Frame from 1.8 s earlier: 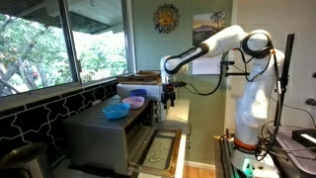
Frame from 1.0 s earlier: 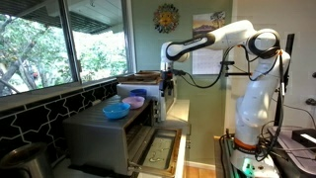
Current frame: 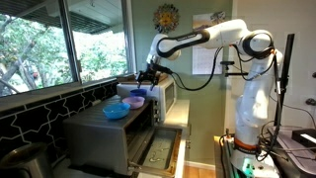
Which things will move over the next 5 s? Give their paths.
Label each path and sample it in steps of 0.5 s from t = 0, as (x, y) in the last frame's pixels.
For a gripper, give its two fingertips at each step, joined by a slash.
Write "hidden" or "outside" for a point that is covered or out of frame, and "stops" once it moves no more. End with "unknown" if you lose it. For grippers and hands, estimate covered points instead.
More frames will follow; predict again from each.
dark blue cup: (138, 94) (138, 94) (138, 94) (137, 93) (137, 90) (137, 87) (135, 86) (131, 86) (128, 86) stops
gripper: (151, 90)/(140, 88) (149, 91)/(138, 90) (147, 92)/(141, 92) (144, 92)/(144, 92) (143, 91)/(143, 91) (145, 85)/(144, 85) (142, 84)/(141, 84) (140, 84)/(139, 84) (136, 83)/(135, 83) (134, 84)/(134, 84) (134, 85)/(133, 85)

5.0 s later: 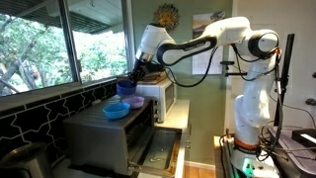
gripper: (134, 85)/(133, 85) (133, 85)/(133, 85) (133, 85)/(133, 85) (132, 85)/(131, 85) (130, 85)/(130, 85) (129, 84)/(129, 85) stops

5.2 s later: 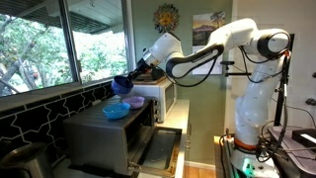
dark blue cup: (122, 85) (122, 84) (122, 84) (124, 83) (127, 83) (129, 84) (129, 84) (129, 84) (129, 85) (125, 86) (120, 87)
gripper: (127, 83)/(127, 83) (127, 82)/(127, 83) (128, 81)/(127, 81) (129, 80)/(128, 80) (131, 81)/(131, 81) (133, 81)/(133, 81) (133, 81)/(133, 82) (133, 81)/(132, 81) (133, 83)/(133, 84) (130, 82)/(129, 82) (124, 84)/(124, 84)

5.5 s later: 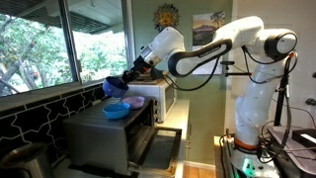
dark blue cup: (115, 87) (113, 88) (110, 89) (110, 89) (110, 89) (110, 90) (112, 90) (115, 82) (127, 80) (135, 86) (136, 91)
gripper: (121, 86)/(120, 86) (117, 86)/(117, 86) (116, 87)/(116, 87) (116, 87)/(115, 87) (115, 87)/(115, 87) (116, 88)/(115, 88) (118, 90)/(117, 90) (121, 81)/(121, 81) (137, 77)/(136, 77) (144, 85)/(144, 85) (145, 91)/(144, 91)

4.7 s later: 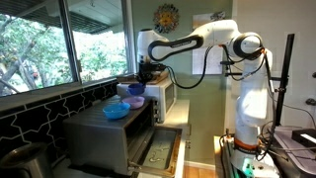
pink bowl: (133, 102) (133, 102) (133, 102) (133, 102) (133, 102) (133, 102) (133, 102) (133, 102) (132, 102) (133, 100) (141, 98)
gripper: (145, 87)/(144, 87) (145, 92)/(144, 92) (146, 93)/(142, 93) (148, 85)/(138, 84) (151, 87)/(140, 87) (151, 94)/(141, 95) (149, 97)/(141, 98) (145, 99)/(138, 100) (140, 100)/(140, 100) (141, 98)/(140, 98) (147, 95)/(147, 95)

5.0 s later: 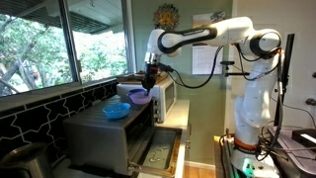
pink bowl: (141, 98) (150, 102) (152, 103) (153, 105) (152, 112) (151, 117) (151, 117) (151, 118) (149, 118) (146, 118) (144, 117)
gripper: (147, 95)/(147, 95) (156, 99)/(156, 99) (160, 101)/(159, 101) (160, 101)/(159, 101) (158, 109)/(158, 109) (158, 115)/(158, 115) (159, 117)/(158, 117) (160, 117)/(159, 117) (159, 117)/(159, 117) (156, 117)/(156, 116) (154, 116)/(153, 116)

